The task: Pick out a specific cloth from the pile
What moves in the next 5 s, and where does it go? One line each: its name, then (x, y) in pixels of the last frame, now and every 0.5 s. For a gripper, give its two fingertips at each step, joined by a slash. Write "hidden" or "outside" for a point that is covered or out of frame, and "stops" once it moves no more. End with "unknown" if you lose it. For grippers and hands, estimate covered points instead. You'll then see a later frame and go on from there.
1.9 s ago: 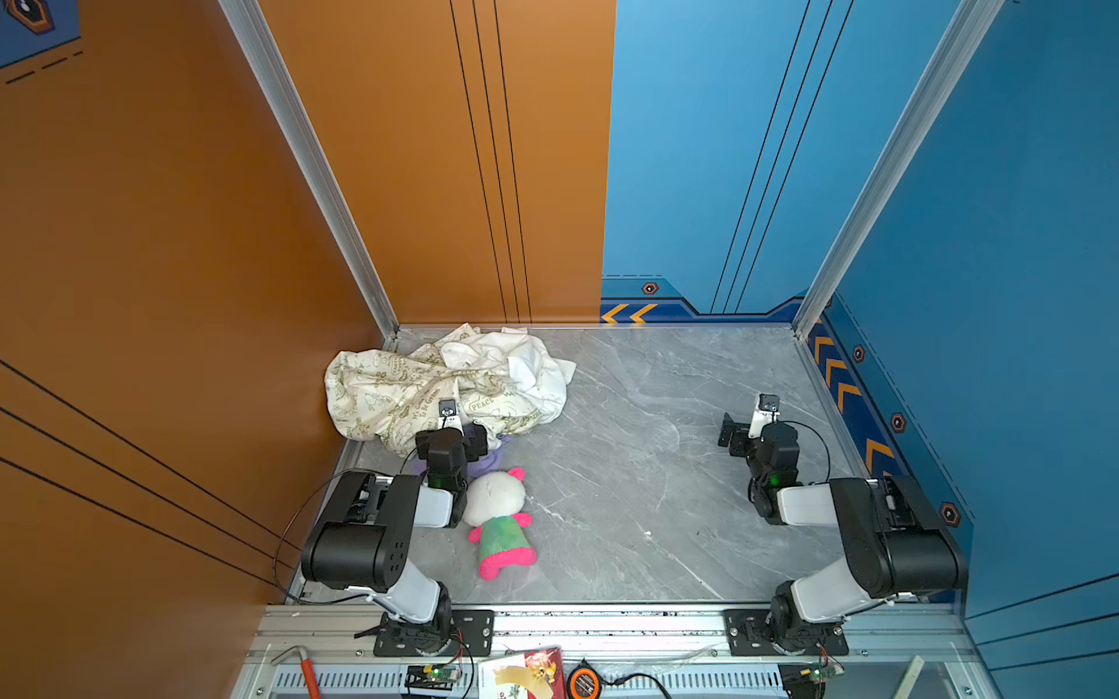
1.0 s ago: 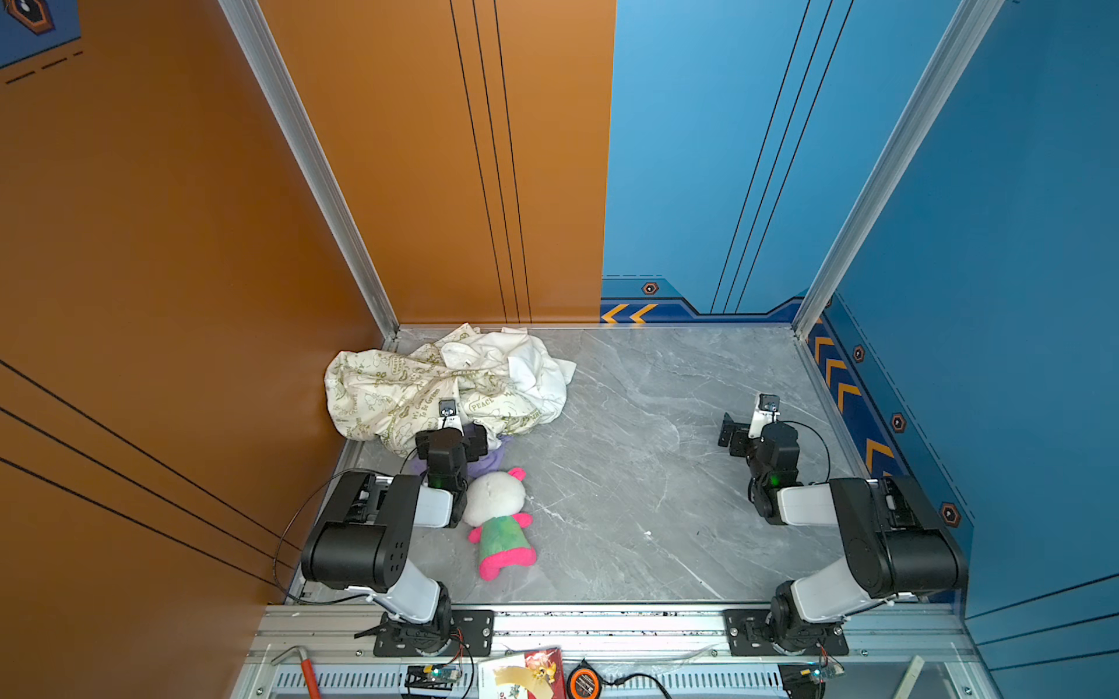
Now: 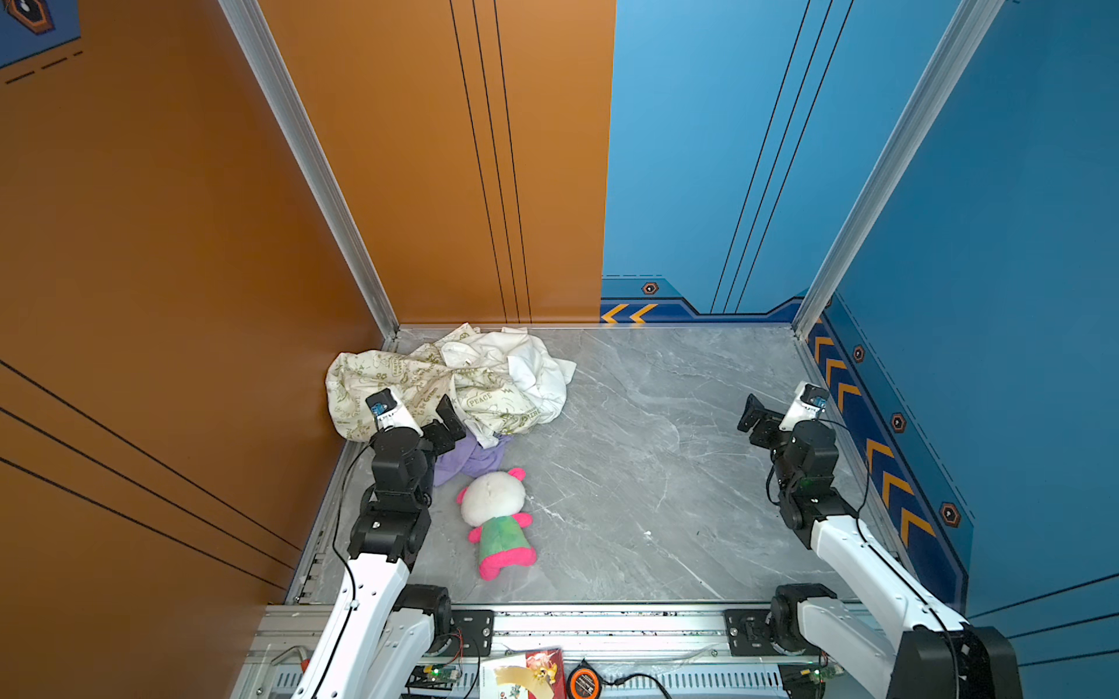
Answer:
purple shirt with white lettering: (460, 451) (460, 451) (460, 451) (460, 451) (460, 450) (460, 448) (452, 435) (445, 420) (488, 409) (538, 430) (555, 454)
left gripper: (392, 414)/(446, 397) (410, 443)/(447, 444) (415, 462)/(446, 470) (422, 464)/(447, 472) (431, 456)/(444, 461) (429, 436)/(438, 440) (421, 389)/(429, 393) (423, 327)/(432, 332) (516, 287)/(525, 293) (616, 351)/(630, 345) (610, 424)/(637, 406)
right gripper: (750, 395)/(797, 411) (708, 391)/(753, 395) (661, 400)/(706, 393) (636, 415)/(680, 405) (635, 416)/(678, 405) (635, 416)/(678, 405) (635, 415)/(678, 405) (637, 412)/(680, 404) (651, 399)/(696, 394) (701, 384)/(750, 389) (712, 384)/(758, 392)

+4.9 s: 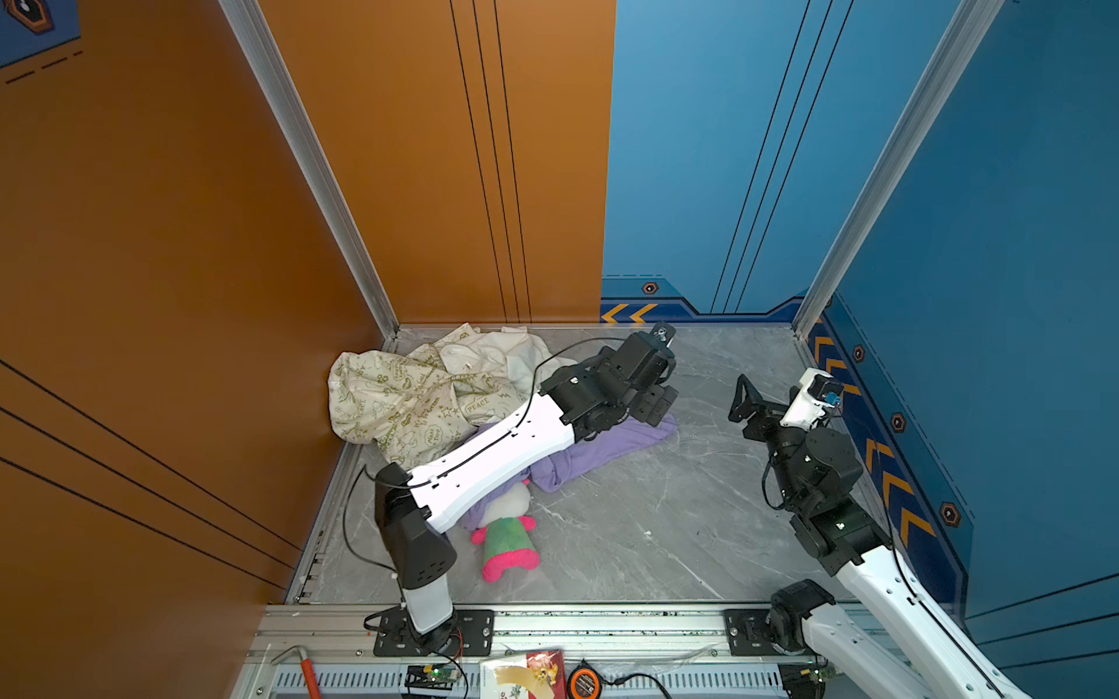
purple shirt with white lettering: (556, 454) (552, 453) (552, 453) (553, 451) (551, 451) (542, 444) (540, 415) (566, 369) (670, 311) (674, 314) (684, 312)
left gripper: (650, 423)/(673, 402) (497, 428)/(537, 416) (432, 447)/(478, 443) (380, 472)/(456, 456) (368, 486)/(447, 461) (365, 491)/(444, 463) stops
right gripper: (741, 376)/(792, 388) (631, 406)/(666, 403) (556, 462)/(573, 442) (532, 475)/(543, 455) (527, 467)/(536, 455) (528, 420)/(533, 413) (540, 350)/(545, 343) (607, 260)/(613, 252) (717, 187)/(724, 178) (717, 215)/(724, 206) (729, 234)/(736, 226)

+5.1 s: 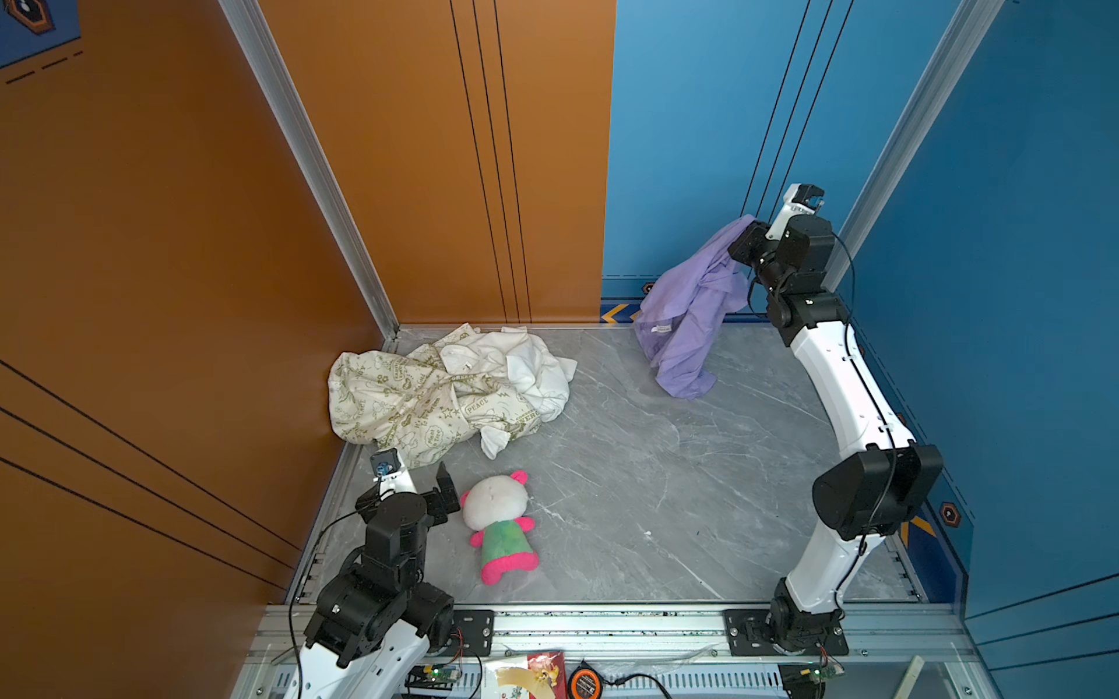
purple shirt with white lettering: (694, 306) (733, 339) (734, 366) (724, 379) stops
left gripper: (362, 495)/(441, 461) (362, 495)/(441, 461) (362, 495)/(441, 461) (362, 495)/(441, 461) (361, 495)/(440, 461) (358, 496)/(439, 461) (358, 496)/(439, 461) (359, 496)/(439, 461) (365, 491)/(442, 460) (389, 457)/(459, 433) (409, 437)/(473, 422)
right gripper: (745, 229)/(754, 222) (746, 270)/(754, 263) (738, 331)/(745, 323) (736, 407)/(745, 393) (749, 420)/(764, 402) (745, 391)/(763, 372) (700, 393)/(712, 371) (706, 416)/(719, 395) (727, 386)/(745, 369) (736, 408)/(772, 407) (736, 420)/(781, 427)

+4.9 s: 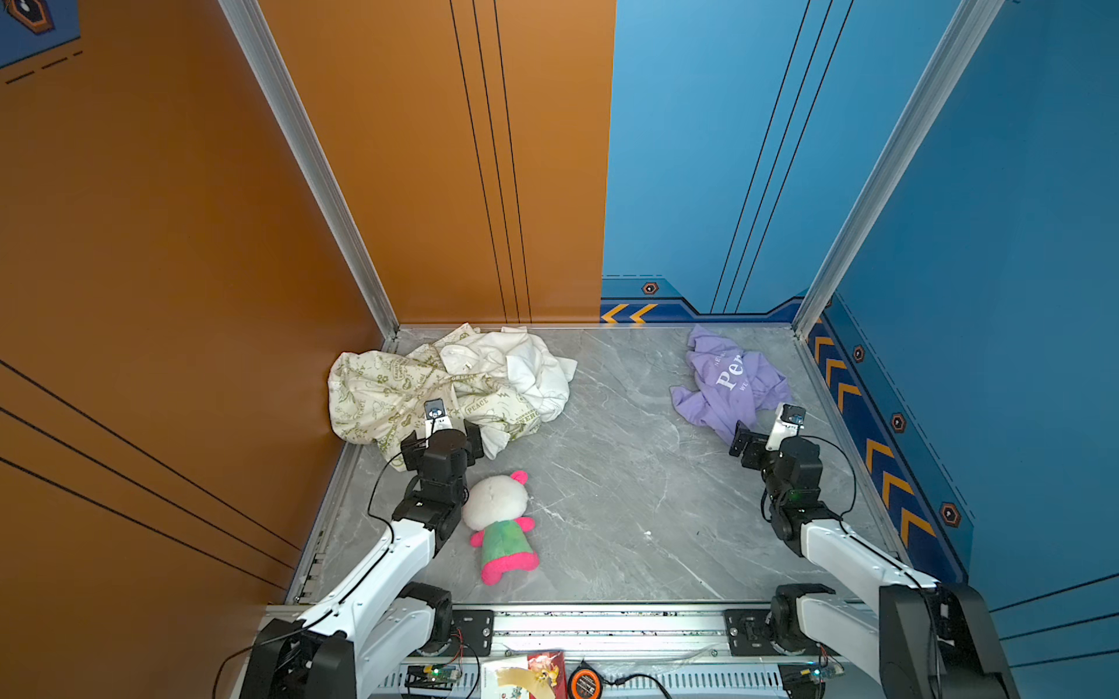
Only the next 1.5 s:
left gripper: (406, 439)/(470, 421) (418, 433)/(479, 424) stops

